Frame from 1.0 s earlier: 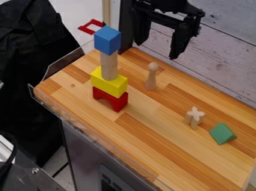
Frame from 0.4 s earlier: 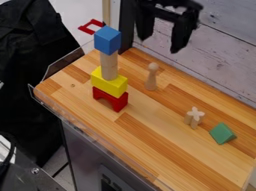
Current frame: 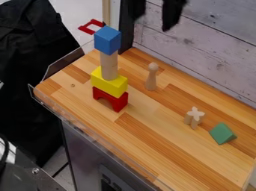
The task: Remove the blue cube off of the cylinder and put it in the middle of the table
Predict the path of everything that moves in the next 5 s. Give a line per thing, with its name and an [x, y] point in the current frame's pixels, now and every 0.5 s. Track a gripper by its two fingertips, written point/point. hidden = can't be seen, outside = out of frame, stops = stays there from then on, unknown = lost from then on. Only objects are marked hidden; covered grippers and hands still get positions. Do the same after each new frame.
blue cube: [108, 40] [108, 40] [108, 40] [108, 41] [108, 41] [108, 42] [106, 38] [132, 25] [152, 41] [165, 69] [166, 90]
black robot gripper: [135, 20]/[166, 31] [107, 12]/[137, 21] [89, 18]/[117, 24] [89, 27]/[114, 33] [91, 34]/[113, 39] [92, 41]/[113, 46] [90, 38]/[111, 43] [117, 25]/[137, 31] [136, 39]/[156, 48] [150, 67]/[169, 77] [152, 89]/[170, 98]

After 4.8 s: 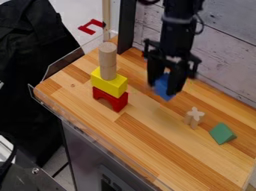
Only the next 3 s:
blue cube: [166, 87] [165, 94] [166, 98] [166, 96] [166, 98] [165, 100] [165, 100]
black robot gripper: [152, 86]/[170, 95] [152, 93]/[170, 103] [154, 97]/[170, 107] [153, 95]/[170, 104] [151, 94]/[172, 105] [148, 88]/[173, 100] [145, 71]/[172, 85]

